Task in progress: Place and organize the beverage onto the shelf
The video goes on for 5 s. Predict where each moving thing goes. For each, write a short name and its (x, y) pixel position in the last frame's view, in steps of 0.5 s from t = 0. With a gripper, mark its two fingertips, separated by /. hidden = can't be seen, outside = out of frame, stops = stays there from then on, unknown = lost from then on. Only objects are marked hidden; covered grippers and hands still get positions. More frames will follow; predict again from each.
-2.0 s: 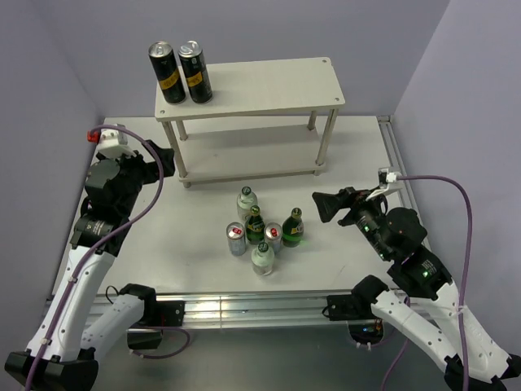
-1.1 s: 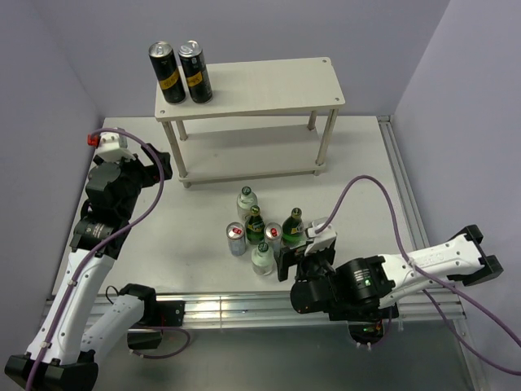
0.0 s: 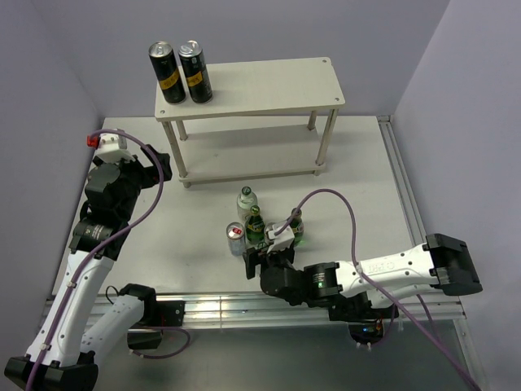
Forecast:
clear glass bottle: (263, 259) (263, 259) (263, 259) (263, 259) (262, 258) (258, 248) (269, 180) (304, 93) (312, 66) (320, 65) (318, 64)
robot's right gripper: (244, 254)/(268, 244) (248, 250)/(269, 243) (250, 246)/(270, 240) (255, 238)/(264, 236) (252, 240)/(261, 237) (245, 223)/(254, 220) (265, 139)/(277, 136) (306, 54)/(319, 55) (311, 35)/(322, 35) (319, 33)/(330, 33) (314, 32)/(330, 33)

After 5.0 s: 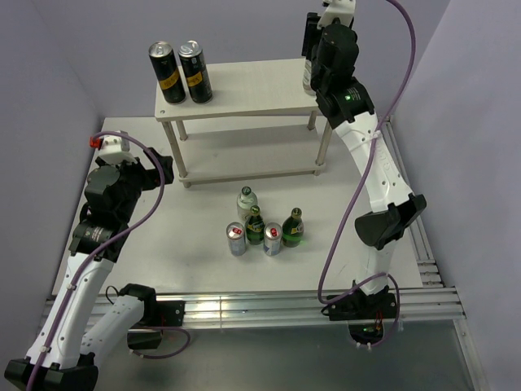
clear glass bottle: (247, 205) (247, 205) (247, 205) (247, 205) (247, 205) (247, 205) (247, 205) (247, 205) (246, 204) (244, 198) (238, 158)
robot's right gripper: (313, 30)/(331, 32) (308, 36)/(343, 40) (314, 53)/(353, 60) (235, 155)/(266, 149) (229, 184)/(255, 180) (232, 197)/(256, 193) (230, 192)/(253, 188) (236, 191)/(250, 188) (239, 189)/(248, 188) (238, 186)/(247, 183) (229, 141)/(239, 139)

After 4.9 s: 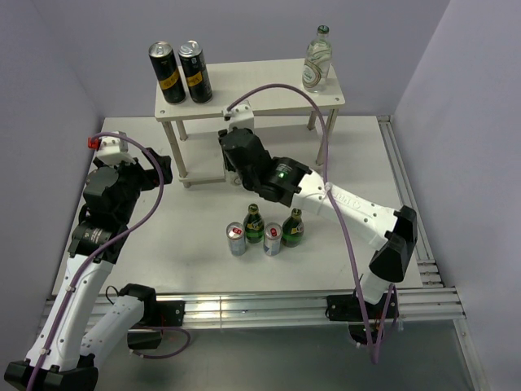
clear glass bottle: (235, 164) (259, 118) (277, 90) (291, 74) (293, 70) stops
robot's right gripper: (228, 147)/(238, 144) (250, 85)/(262, 83) (277, 52)/(289, 51) (288, 38)/(300, 38) (294, 32)/(305, 32) (292, 33)/(303, 34) (291, 32)/(302, 33) (278, 42)/(310, 45) (287, 49)/(322, 53) (294, 145)/(327, 146) (294, 211)/(321, 214)

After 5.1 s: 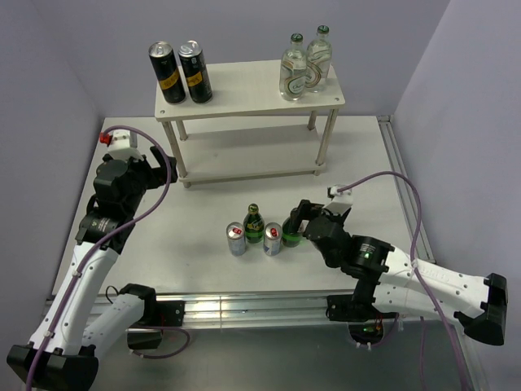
green glass bottle: (293, 229) (293, 229) (293, 228) (294, 212) (298, 172) (296, 152) (296, 145) (296, 140) (296, 140) hidden (296, 140)
robot's right gripper: (292, 212)/(319, 215) (285, 214)/(310, 216) (285, 210)/(296, 210) (292, 196)/(303, 196) (298, 148)/(308, 150) (298, 130)/(308, 132) (298, 124)/(307, 126) (296, 121)/(307, 124) (286, 120)/(310, 124) (280, 138)/(307, 141) (245, 191)/(271, 187)

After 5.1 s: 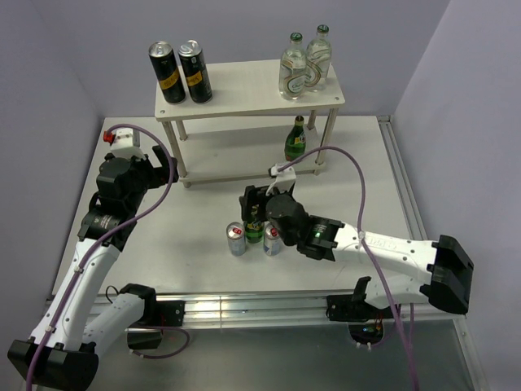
green glass bottle: (254, 224) (254, 224) (254, 224) (259, 208) (268, 175) (274, 152) (275, 146) stops
robot's left gripper: (145, 163)/(175, 159) (145, 163)/(175, 159) (145, 163)/(175, 159) (144, 163)/(174, 159) (144, 163)/(174, 159) (145, 163)/(175, 159) (145, 163)/(176, 159) (146, 163)/(176, 159) (146, 163)/(176, 159) (141, 163)/(171, 158) (163, 187)/(194, 182)
robot's right gripper: (241, 197)/(267, 193) (240, 208)/(264, 204) (250, 206)/(260, 205) (253, 201)/(262, 199) (272, 147)/(282, 147) (274, 131)/(283, 131) (273, 126)/(282, 127) (271, 123)/(280, 123) (262, 123)/(286, 123) (258, 151)/(285, 150) (281, 213)/(305, 211)

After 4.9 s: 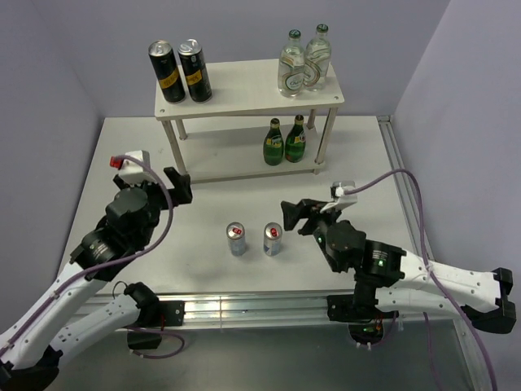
silver can with red tab: (236, 239) (236, 239) (236, 239) (234, 234) (232, 226) hidden hidden hidden (199, 152) stops
silver can with red tab: (273, 239) (273, 239) (273, 239) (273, 239) (274, 233) (273, 227) (274, 221) (274, 216) (273, 207) (257, 175) (225, 152)
robot's left gripper: (157, 179)/(188, 175) (204, 235)/(233, 237) (216, 242)/(244, 244) (222, 227)/(249, 228) (232, 220)/(247, 221) (208, 172)/(224, 171) (194, 154)/(209, 151) (193, 148)/(210, 146) (187, 155)/(214, 151) (185, 174)/(213, 167) (153, 186)/(182, 174)
robot's right gripper: (281, 202)/(306, 200) (278, 249)/(301, 243) (266, 255)/(290, 248) (263, 244)/(286, 241) (264, 233)/(281, 232) (261, 224)/(277, 223) (264, 222)/(281, 221) (261, 215)/(278, 215) (264, 209)/(281, 207) (246, 176)/(263, 175) (216, 161)/(233, 158)

